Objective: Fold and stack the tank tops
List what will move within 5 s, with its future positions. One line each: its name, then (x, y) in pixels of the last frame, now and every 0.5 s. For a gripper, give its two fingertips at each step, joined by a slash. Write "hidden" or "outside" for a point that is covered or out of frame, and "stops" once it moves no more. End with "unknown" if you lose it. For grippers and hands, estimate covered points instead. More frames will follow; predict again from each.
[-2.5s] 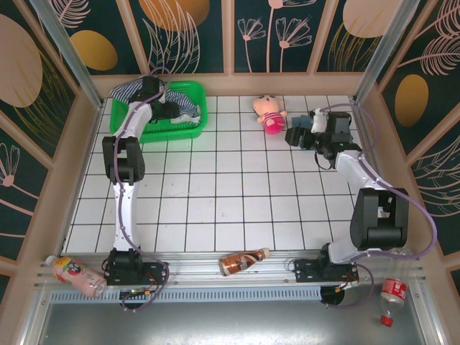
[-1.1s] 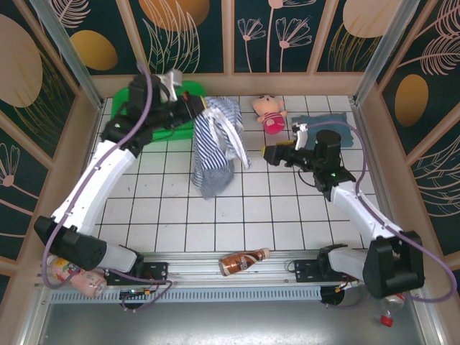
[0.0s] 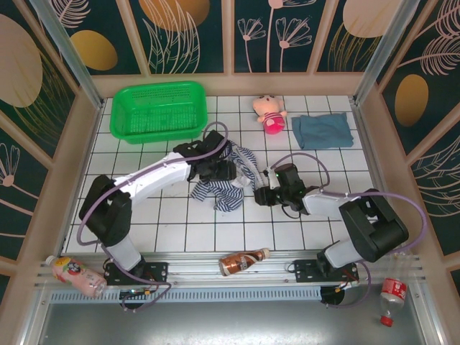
blue and white striped tank top: (226, 176) (225, 171) (223, 166) (248, 116) (243, 132) (240, 151) (237, 170) (236, 181) stops
robot's left gripper: (216, 175)/(231, 174) (220, 175)/(226, 176) (214, 141)/(215, 141) (178, 93)/(179, 93) (165, 92)/(165, 92) (201, 140)/(203, 140) (198, 135)/(213, 136) (170, 188)/(186, 187) (164, 194)/(180, 192) (161, 197)/(176, 195) (173, 208)/(182, 206)
robot's right gripper: (256, 195)/(264, 194) (261, 191)/(262, 191) (279, 158)/(280, 157) (320, 97)/(321, 97) (344, 76)/(344, 75) (281, 124)/(281, 123) (284, 141)/(294, 141) (277, 207)/(288, 209) (277, 224)/(284, 224) (282, 216)/(284, 216) (291, 208)/(292, 208)

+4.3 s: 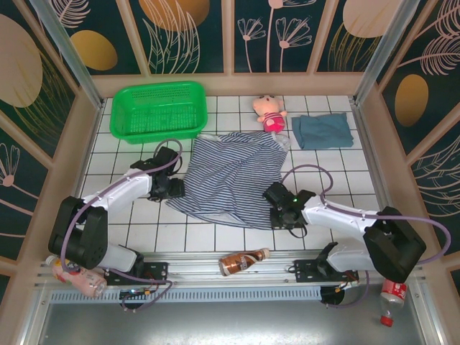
blue and white striped tank top: (236, 181) (236, 180) (237, 180) (237, 148) (237, 116) (226, 118) (197, 115) (189, 112) (159, 120) (157, 127) (209, 146)
robot's left gripper: (163, 194)/(179, 192) (167, 206)/(178, 204) (177, 211)/(185, 208) (181, 182)/(182, 182) (146, 74)/(147, 74) (133, 81)/(134, 81) (96, 63)/(96, 63) (120, 98)/(121, 98) (71, 93)/(72, 93) (61, 92)/(62, 92) (199, 146)/(200, 146)
robot's right gripper: (280, 222)/(282, 222) (289, 211)/(290, 211) (292, 210)/(293, 210) (294, 192)/(294, 192) (324, 91)/(325, 91) (327, 60)/(327, 60) (279, 67)/(279, 67) (299, 79)/(299, 79) (263, 67)/(263, 67) (225, 67)/(225, 67) (284, 119)/(284, 119)

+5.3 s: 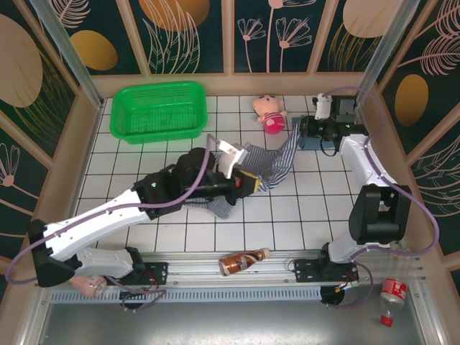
blue and white striped tank top: (248, 171) (237, 155) (129, 132) (192, 153) (245, 172) (258, 179) (263, 184) (264, 185) (260, 185) (230, 187) (226, 185)
robot's left gripper: (258, 179)/(258, 179) (181, 91)/(182, 91) (63, 95)/(65, 95) (177, 122)/(178, 122) (287, 206)/(287, 206) (314, 222)/(318, 227) (289, 193)/(298, 204) (212, 189)/(224, 193) (192, 195)/(204, 196) (163, 208)/(177, 205) (179, 188)/(193, 186)
robot's right gripper: (300, 124)/(301, 124) (280, 90)/(280, 90) (201, 65)/(201, 65) (245, 106)/(245, 106) (297, 124)/(297, 124) (316, 141)/(316, 141) (337, 144)/(343, 144) (304, 148)/(313, 151) (271, 180)/(280, 183) (242, 178)/(251, 179) (271, 159)/(281, 161)

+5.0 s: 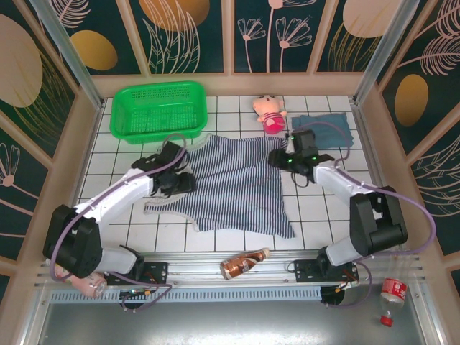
blue and white striped tank top: (226, 185) (226, 185) (226, 185) (226, 185) (226, 185) (226, 184) (226, 182) (231, 182) (237, 182) (235, 182) (232, 183)
robot's left gripper: (178, 189)/(192, 187) (257, 199)/(271, 203) (294, 217)/(307, 224) (286, 226)/(296, 232) (282, 234)/(284, 236) (275, 222)/(276, 222) (272, 217)/(272, 217) (289, 228)/(296, 232) (272, 210)/(284, 217) (190, 203)/(204, 202) (178, 201)/(192, 199)
robot's right gripper: (270, 159)/(281, 161) (292, 141)/(301, 144) (286, 142)/(293, 144) (286, 141)/(291, 142) (289, 140)/(289, 140) (288, 136)/(288, 136) (290, 134)/(290, 134) (291, 125)/(292, 126) (295, 116)/(301, 118) (267, 173)/(274, 176) (271, 181)/(278, 183)

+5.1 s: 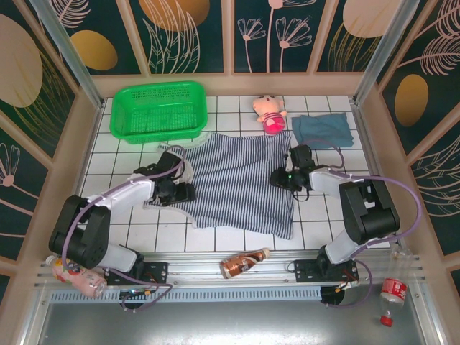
blue and white striped tank top: (231, 183) (232, 183) (233, 183) (233, 183) (233, 183) (233, 182) (232, 177) (232, 174) stops
robot's left gripper: (177, 200)/(192, 197) (153, 205)/(168, 200) (158, 207)/(171, 201) (188, 226)/(201, 221) (200, 228)/(207, 224) (203, 224)/(203, 224) (203, 204)/(203, 204) (205, 193)/(206, 193) (207, 189)/(209, 188) (203, 183)/(212, 182) (184, 197)/(197, 194)
robot's right gripper: (273, 181)/(280, 183) (275, 180)/(285, 181) (284, 206)/(295, 212) (288, 230)/(298, 239) (287, 233)/(292, 239) (292, 232)/(292, 232) (294, 212)/(294, 212) (295, 204)/(295, 204) (295, 194)/(296, 196) (297, 180)/(303, 187) (280, 191)/(283, 193)

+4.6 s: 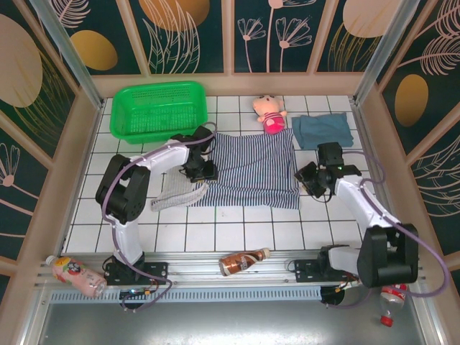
robot's left gripper: (202, 181)/(213, 179) (176, 203)/(189, 200) (151, 210)/(165, 205) (144, 212)/(156, 209) (144, 202)/(154, 200) (146, 196)/(154, 195) (144, 194)/(156, 194) (162, 186)/(175, 183) (219, 190)/(227, 189) (212, 188)/(221, 187) (208, 193)/(218, 192)
robot's right gripper: (298, 178)/(303, 185) (280, 190)/(282, 192) (282, 187)/(285, 189) (284, 186)/(286, 189) (285, 187)/(287, 189) (285, 187)/(287, 189) (287, 177)/(292, 181) (282, 193)/(286, 196) (286, 186)/(288, 188) (282, 182)/(288, 185) (277, 201)/(284, 204)

